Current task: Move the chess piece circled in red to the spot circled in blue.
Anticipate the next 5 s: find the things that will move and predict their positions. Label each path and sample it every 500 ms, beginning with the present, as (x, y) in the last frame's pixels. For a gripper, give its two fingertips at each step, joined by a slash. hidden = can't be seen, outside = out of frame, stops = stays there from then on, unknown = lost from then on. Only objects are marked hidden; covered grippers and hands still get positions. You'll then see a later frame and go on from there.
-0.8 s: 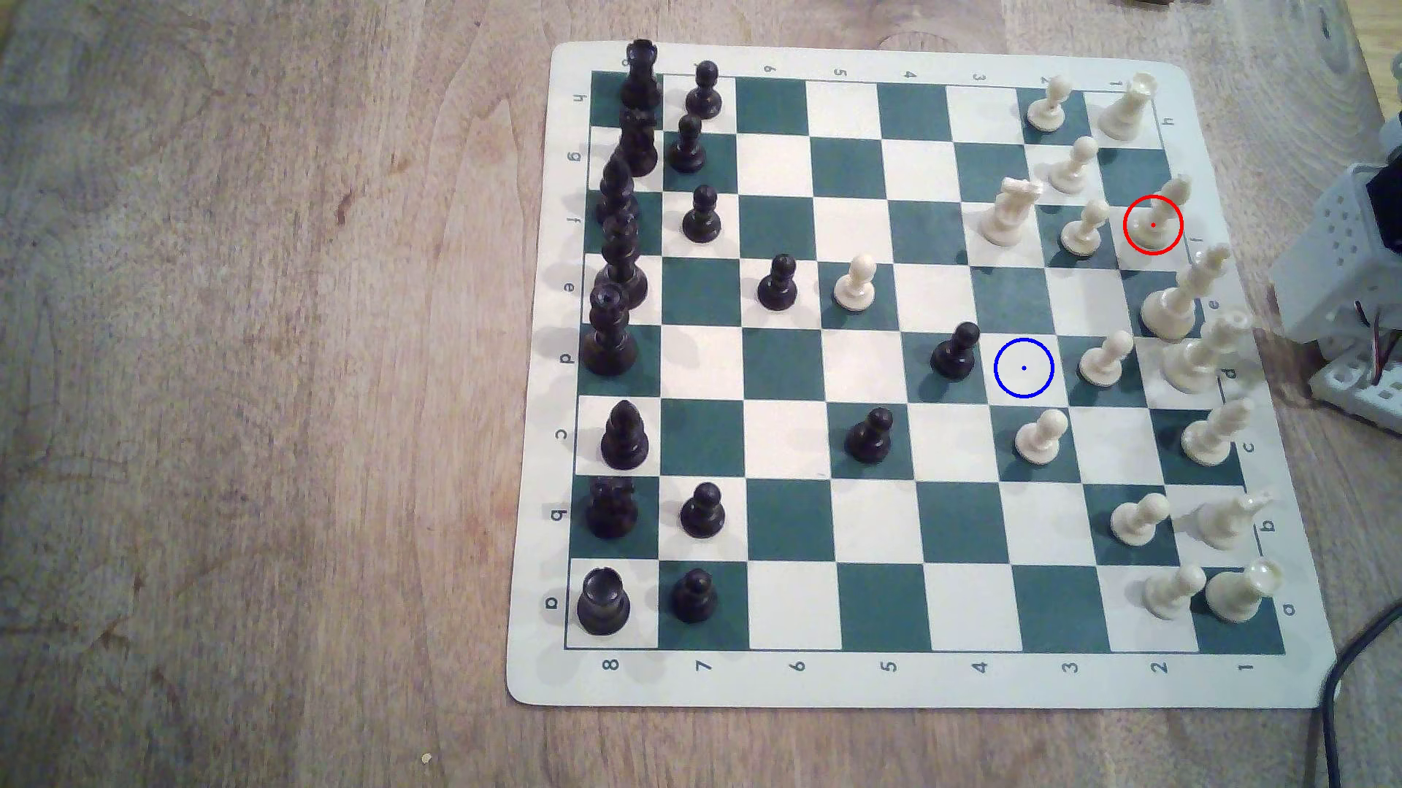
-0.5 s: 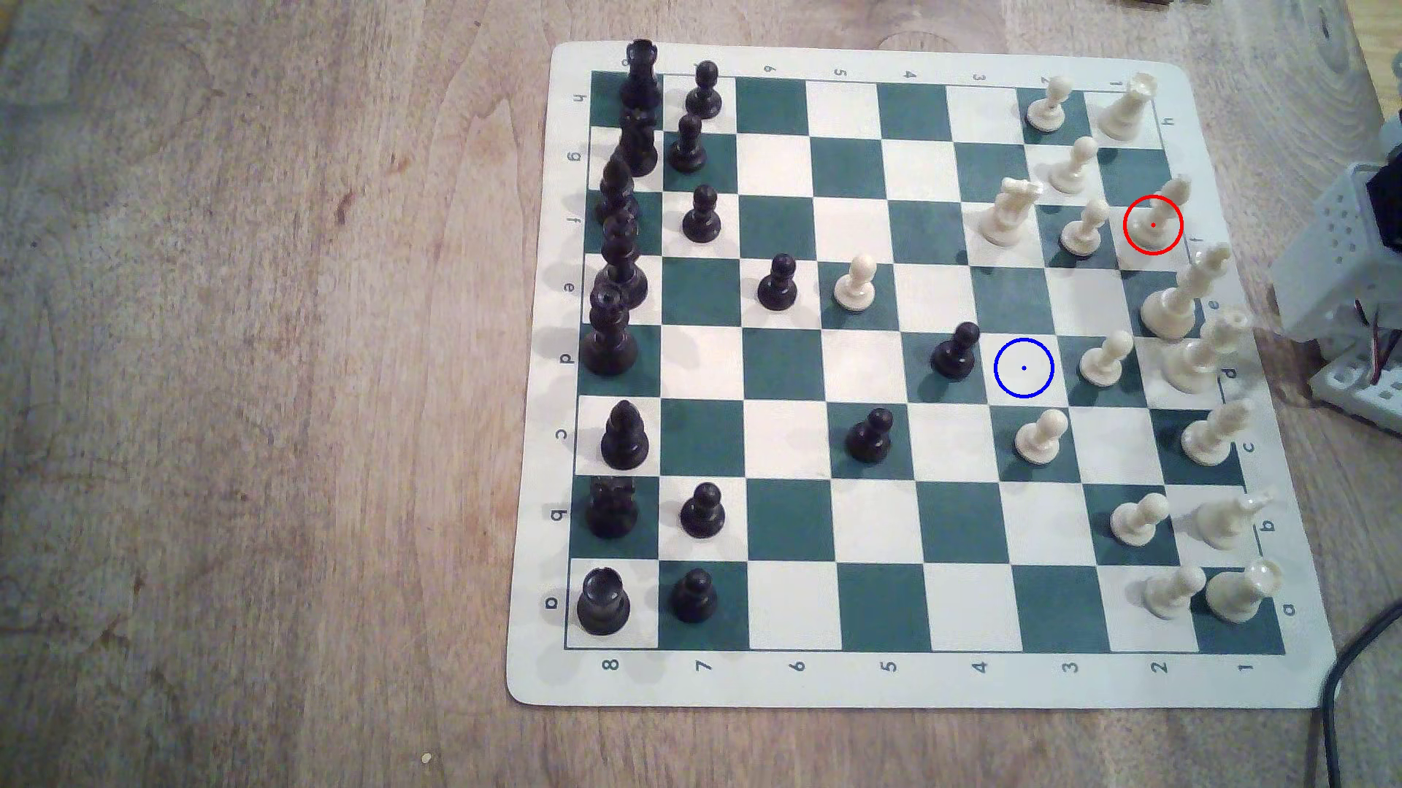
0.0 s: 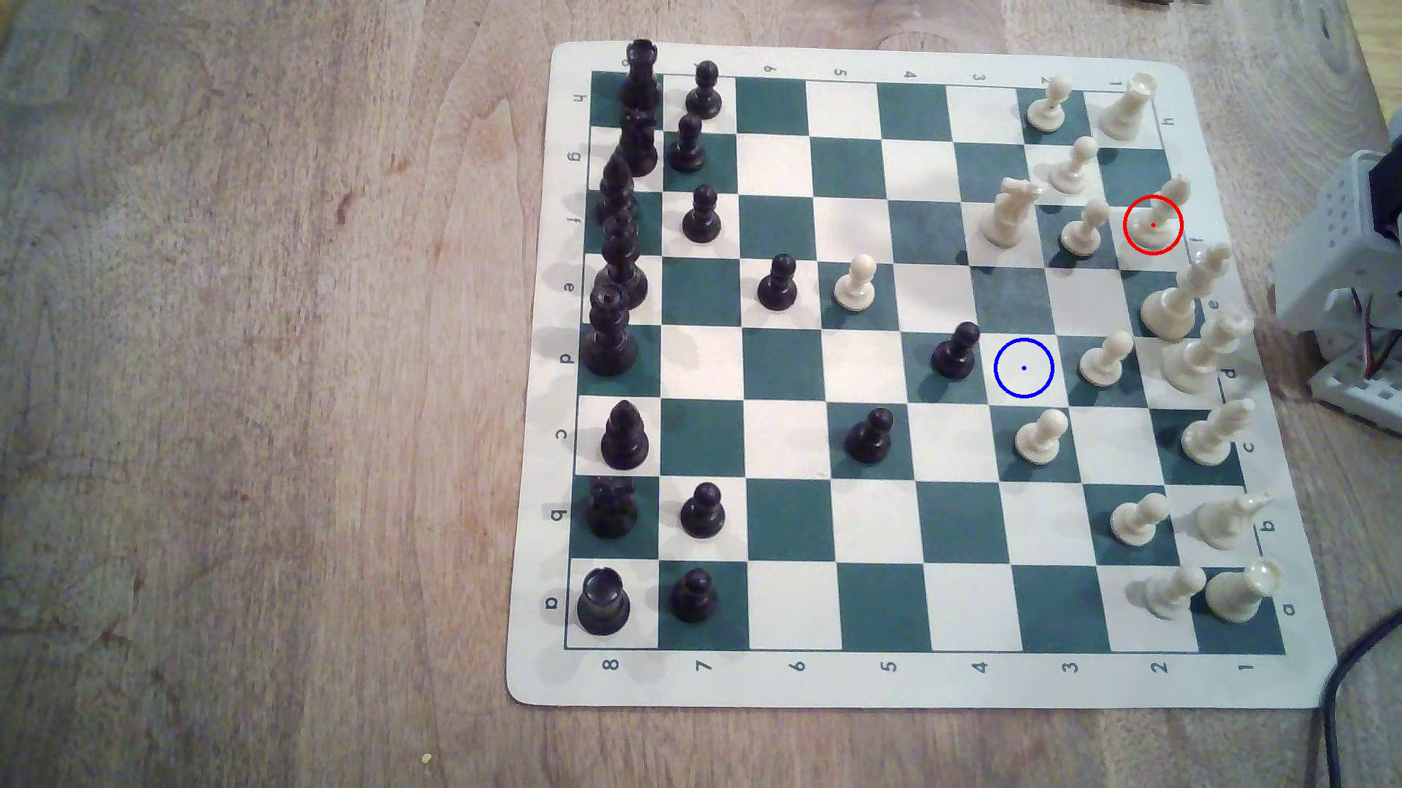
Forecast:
white chess bishop: (1157, 217) (1157, 217) (1157, 217) (1157, 217) (1157, 217) (1157, 217) (1157, 217) (1157, 217) (1157, 217) (1174, 210) (1131, 247)
gripper: outside outside (1233, 80)/(1237, 71) (1210, 170)/(1229, 150) (1204, 205)/(1223, 182) (1175, 196)/(1196, 173) (1163, 206)/(1177, 190) (1157, 203)/(1172, 187) (1157, 203)/(1165, 195) (1195, 183)/(1202, 174) (1182, 148)/(1186, 137)

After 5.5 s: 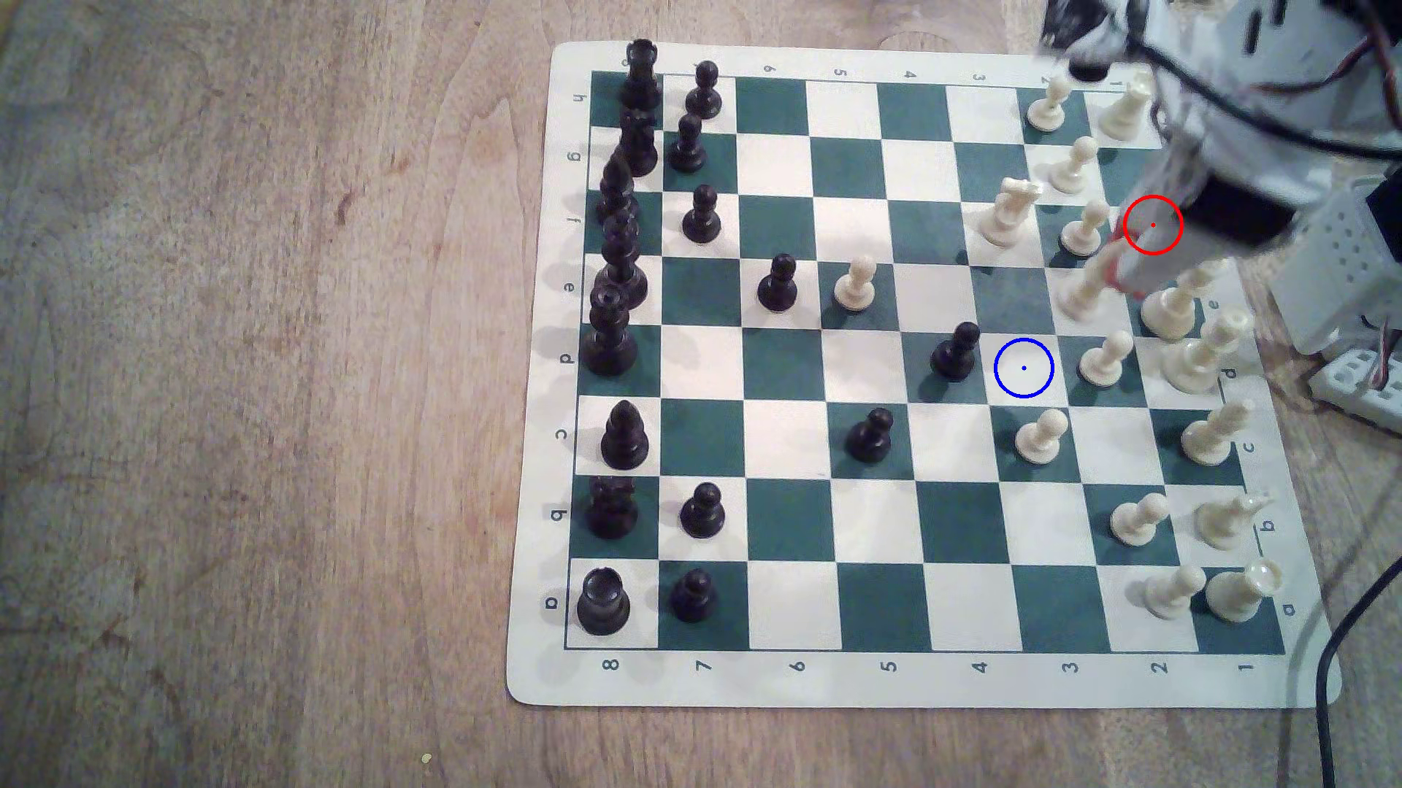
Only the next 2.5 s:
white chess bishop: (1089, 285) (1052, 338) (1037, 351) stops
gripper: (1111, 290)/(1110, 276) (1066, 351)/(1064, 337) (1051, 370)/(1050, 356) (1038, 357)/(1037, 344) (1041, 361)/(1040, 341) (1068, 349)/(1066, 308)

